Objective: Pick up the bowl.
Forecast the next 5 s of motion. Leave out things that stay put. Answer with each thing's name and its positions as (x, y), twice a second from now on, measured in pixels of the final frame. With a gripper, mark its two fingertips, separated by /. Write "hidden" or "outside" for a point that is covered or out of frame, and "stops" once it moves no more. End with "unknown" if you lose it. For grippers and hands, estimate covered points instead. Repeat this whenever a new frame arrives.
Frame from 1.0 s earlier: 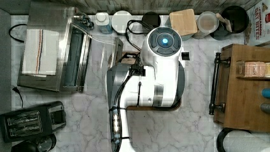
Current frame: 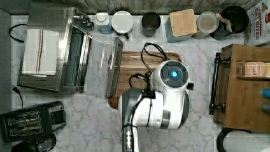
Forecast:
black bowl: hidden (164, 93) (164, 93) (164, 93) (164, 93) (164, 93) (164, 93) (164, 93) (165, 89) (160, 92) (154, 84)
gripper: (160, 93)/(156, 87) (178, 115)/(170, 97) (188, 117)/(180, 98) (182, 124)/(174, 107) (180, 126)/(173, 109) (182, 118)/(176, 102) (179, 117)/(171, 102) (175, 112)/(171, 105) (177, 109)/(176, 105) (173, 113)/(172, 109) (171, 102)/(169, 98)

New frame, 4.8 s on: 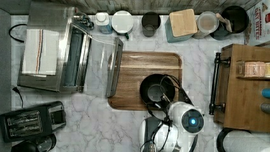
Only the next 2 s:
black bowl: (157, 91) (149, 76) (143, 71) (137, 67) (133, 64)
gripper: (172, 109)/(170, 106) (166, 89)/(163, 86) (156, 67)/(151, 66) (157, 68)/(152, 67) (159, 71)/(154, 70)

